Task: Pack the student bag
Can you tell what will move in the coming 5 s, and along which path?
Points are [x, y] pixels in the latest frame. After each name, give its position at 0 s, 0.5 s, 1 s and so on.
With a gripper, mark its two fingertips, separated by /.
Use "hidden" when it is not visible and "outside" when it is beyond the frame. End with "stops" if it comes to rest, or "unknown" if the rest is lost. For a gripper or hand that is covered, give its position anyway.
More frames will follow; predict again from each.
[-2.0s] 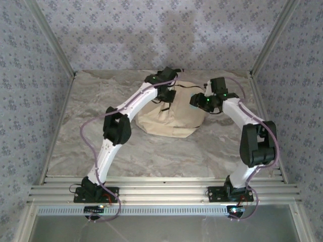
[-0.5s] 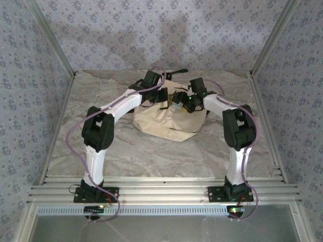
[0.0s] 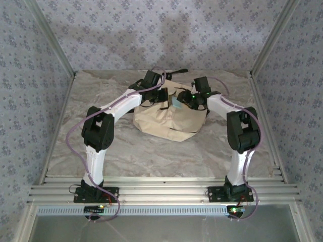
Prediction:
robot's left gripper: [167, 98]/[167, 97] [167, 97]/[167, 97] [166, 98]/[167, 98] [164, 95]/[171, 94] [145, 104]/[153, 101] [138, 112]/[146, 110] [139, 113]/[147, 110] [138, 110]/[146, 108] [135, 115]/[143, 112] [135, 117]/[143, 114] [134, 108]/[142, 105]
robot's right gripper: [178, 99]/[184, 103] [168, 99]/[171, 101] [171, 100]/[173, 102] [174, 104]/[180, 104] [179, 104]/[180, 104] [172, 99]/[172, 99] [164, 98]/[165, 98] [169, 100]/[175, 100] [157, 117]/[164, 110] [163, 111]/[163, 111] [168, 101]/[168, 101]

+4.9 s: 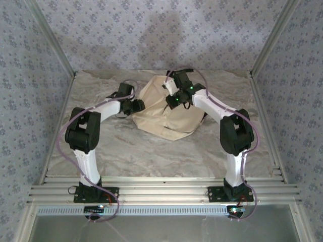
beige backpack: [169, 108] [168, 106] [169, 104] [169, 103] [169, 104] [167, 105] [165, 107] [162, 111] [157, 111] [151, 109] [145, 113]
robot's left gripper: [135, 110]/[142, 107] [138, 108]/[147, 108] [151, 111]/[159, 113] [157, 106]/[165, 109] [160, 103]/[168, 105] [162, 107]/[163, 107] [158, 112]/[158, 112] [153, 115]/[153, 115] [135, 111]/[141, 112] [138, 102]/[148, 103] [134, 100]/[145, 99]
robot's right gripper: [168, 102]/[169, 101] [163, 100]/[163, 100] [161, 97]/[162, 97] [163, 95]/[163, 95] [162, 95]/[162, 95] [165, 97]/[165, 97] [178, 90]/[178, 90] [190, 87]/[190, 87] [189, 95]/[189, 95] [180, 92]/[188, 95] [173, 114]/[176, 115]

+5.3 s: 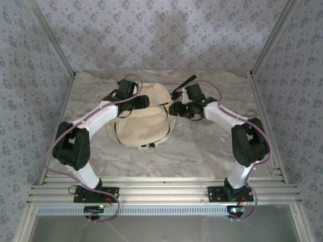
robot's left gripper: [136, 103]/[146, 102] [132, 108]/[141, 105] [132, 109]/[141, 106] [135, 109]/[147, 108] [139, 109]/[151, 113] [145, 110]/[145, 110] [148, 112]/[148, 112] [148, 110]/[158, 112] [109, 97]/[127, 95] [84, 122]/[101, 119] [86, 121]/[103, 117]
robot's right gripper: [170, 112]/[178, 114] [164, 98]/[172, 101] [160, 101]/[161, 101] [160, 100]/[161, 101] [159, 100]/[159, 100] [161, 105]/[161, 105] [167, 105]/[167, 105] [184, 97]/[193, 102] [218, 114]/[230, 117] [216, 117]/[232, 118] [219, 115]/[236, 117]

